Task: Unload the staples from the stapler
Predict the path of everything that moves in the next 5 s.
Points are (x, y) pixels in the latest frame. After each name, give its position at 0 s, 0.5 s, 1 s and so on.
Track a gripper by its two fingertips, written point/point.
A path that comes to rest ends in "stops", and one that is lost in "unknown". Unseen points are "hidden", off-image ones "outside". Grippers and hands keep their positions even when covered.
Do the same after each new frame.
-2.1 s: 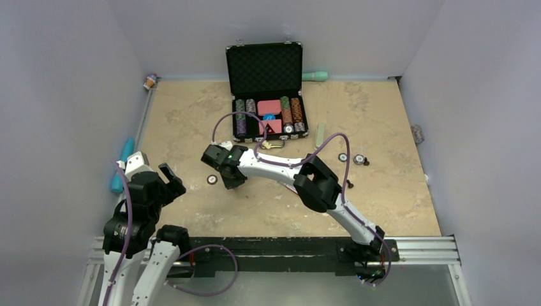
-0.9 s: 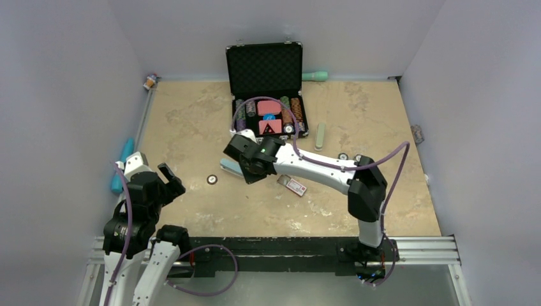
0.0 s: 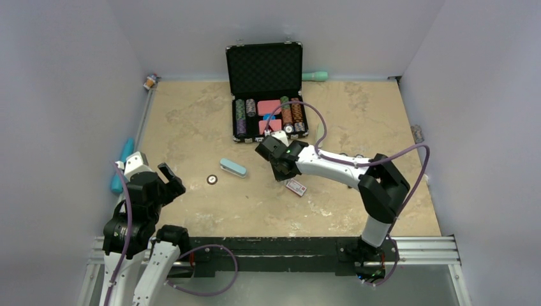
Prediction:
robot's left gripper: (157, 191)/(179, 179) (157, 191)/(179, 179) (158, 191)/(179, 179) (158, 191)/(180, 179) (170, 185)/(193, 176) (208, 158)/(230, 158) (240, 151)/(256, 153) (256, 159)/(263, 160) (267, 171)/(270, 172) (271, 176)/(272, 177) (273, 177)/(273, 177)
robot's right gripper: (283, 176)/(285, 175) (283, 178)/(286, 177) (281, 177)/(288, 174) (279, 170)/(287, 167) (291, 166)/(300, 164) (300, 180)/(311, 178) (309, 187)/(316, 188) (309, 196)/(312, 197) (308, 194)/(309, 195) stops

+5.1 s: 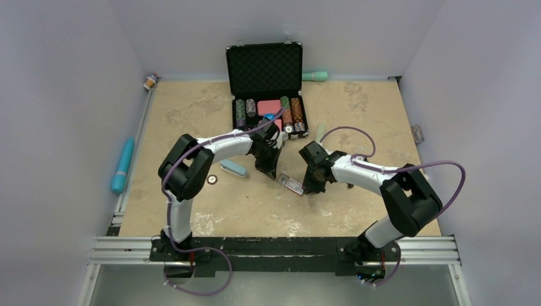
robot's left gripper: (275, 178)/(275, 178) (276, 178)/(276, 178) (277, 179)/(277, 179) (278, 179)/(278, 179) (278, 180)/(278, 180) (278, 180)/(278, 180) (277, 181)/(277, 181) (271, 186)/(271, 186) (259, 186)/(259, 186) (265, 183)/(265, 183) (270, 183)/(270, 183)
robot's right gripper: (306, 192)/(307, 192) (304, 190)/(305, 190) (302, 188)/(303, 188) (300, 186)/(301, 186) (299, 185)/(300, 185) (299, 185)/(300, 185) (299, 185)/(299, 185) (297, 181)/(297, 181) (297, 180)/(301, 181) (296, 179)/(300, 180) (293, 178)/(296, 178)

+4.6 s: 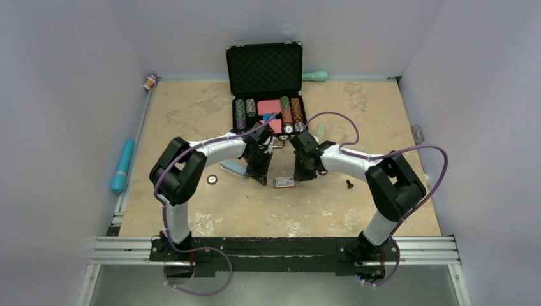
small red and white staple box: (284, 182) (282, 183) (281, 183) (281, 183) (280, 183) (275, 185) (270, 187) stops
robot's left gripper: (266, 183)/(266, 183) (271, 183)/(271, 183) (271, 183)/(271, 183) (264, 187)/(264, 187) (267, 193)/(267, 193) (268, 193)/(268, 193) (248, 191)/(250, 192) (203, 183)/(223, 185) (172, 177)/(195, 178) (166, 181)/(193, 180) (165, 182)/(192, 182)
robot's right gripper: (296, 179)/(300, 180) (292, 178)/(295, 178) (289, 177)/(292, 177) (290, 179)/(293, 179) (290, 181)/(293, 181) (287, 185)/(289, 185) (281, 190)/(284, 189) (275, 171)/(291, 167) (303, 151)/(325, 145) (346, 163)/(358, 162) (344, 177)/(353, 180)

